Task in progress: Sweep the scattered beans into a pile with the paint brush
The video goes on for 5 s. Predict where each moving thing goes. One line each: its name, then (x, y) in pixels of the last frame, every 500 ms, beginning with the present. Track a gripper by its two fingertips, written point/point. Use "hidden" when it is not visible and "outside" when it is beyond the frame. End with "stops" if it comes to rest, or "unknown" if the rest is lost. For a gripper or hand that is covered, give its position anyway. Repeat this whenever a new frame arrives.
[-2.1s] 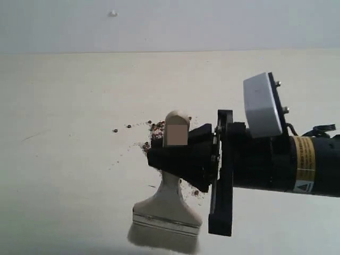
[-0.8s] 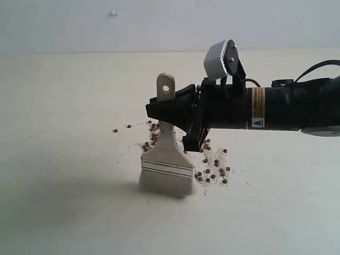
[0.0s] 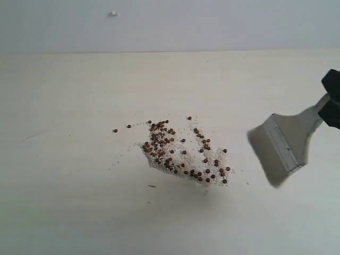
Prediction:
wooden paint brush: (296, 134) (325, 129) (304, 124) (248, 124) (216, 119) (230, 116) (251, 141) (255, 164) (257, 158) (244, 165) (218, 157)
brown beans and white grains: (182, 153) (182, 153) (182, 153) (176, 152) (173, 152) stops
robot's right gripper: (325, 74)/(330, 75) outside (333, 69)/(339, 70) (261, 87)/(267, 88) (218, 78)/(223, 79) (238, 51)/(244, 52) (270, 85)/(277, 87) (249, 101)/(256, 101) (274, 100)/(282, 100) (260, 121)/(266, 123) (246, 109)/(252, 112)

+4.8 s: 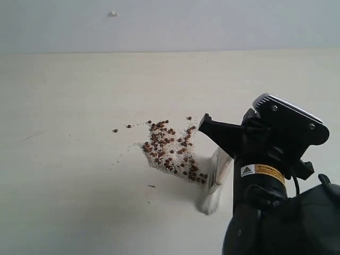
wooden paint brush: (225, 164) (212, 151) (201, 140) (205, 120) (161, 105) (117, 109) (124, 109) hidden hidden (106, 133) (123, 129)
robot's right gripper: (249, 114)/(255, 117) (245, 102)/(251, 106) (227, 93)/(233, 96) (241, 65)/(247, 68) (180, 52)/(186, 55) (126, 60)/(131, 62) (141, 73)/(147, 75) (159, 70)/(165, 71) (153, 58)/(158, 59) (112, 49)/(119, 50) (137, 87)/(143, 87)

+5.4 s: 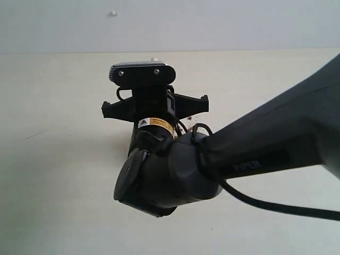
wooden paint brush: (144, 124) (156, 109) (185, 84) (196, 72) (193, 73) (190, 73) (180, 85) (170, 91) (158, 66) (150, 79) (153, 86)
robot's right gripper: (156, 82)/(162, 82) (148, 59)/(155, 59) (166, 35)/(172, 32) (186, 8)/(188, 5) (181, 26)/(182, 23) (178, 44)/(179, 42) (159, 63)/(160, 62) (153, 62)/(154, 60) (146, 26)/(147, 25) (131, 56)/(132, 53) (134, 67)/(135, 65)

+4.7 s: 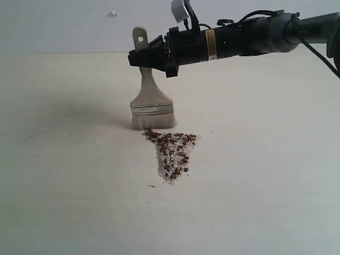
wooden paint brush: (150, 89) (155, 83) (160, 90) (166, 114) (170, 133) (168, 133) (166, 130) (162, 113) (167, 99) (209, 92) (189, 95)
brown beans and white grains: (173, 152) (173, 152) (173, 152) (173, 152) (173, 151) (174, 146) (174, 142) stops
robot's right gripper: (131, 60)/(132, 58) (134, 63)/(134, 61) (140, 38)/(141, 36) (155, 69)/(156, 67) (142, 105)/(143, 101) (143, 119)/(144, 115) (143, 99)/(144, 95) (138, 93)/(139, 89) (137, 49)/(139, 46) (235, 43)/(240, 44) (223, 47)/(226, 50)

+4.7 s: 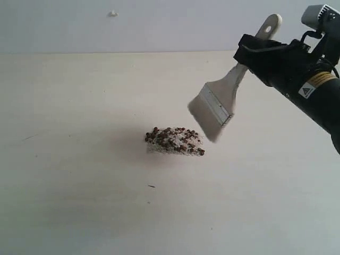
wooden paint brush: (226, 89) (165, 98) (156, 111) (162, 112) (176, 94) (244, 97) (252, 103) (255, 87) (252, 133) (249, 144) (254, 140)
robot's right gripper: (242, 40)/(247, 41) (196, 60)/(201, 63) (167, 68)/(172, 70) (177, 73)/(182, 74) (186, 44)/(192, 46) (256, 40)/(263, 41) (237, 67)/(243, 67) (261, 23)/(267, 23) (233, 91)/(237, 91) (224, 105)/(227, 107) (234, 95)/(247, 98)

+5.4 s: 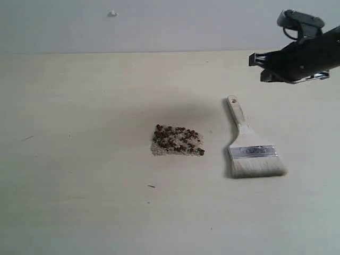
robot's right gripper: (263, 76)/(266, 77) outside outside outside outside outside outside outside stops

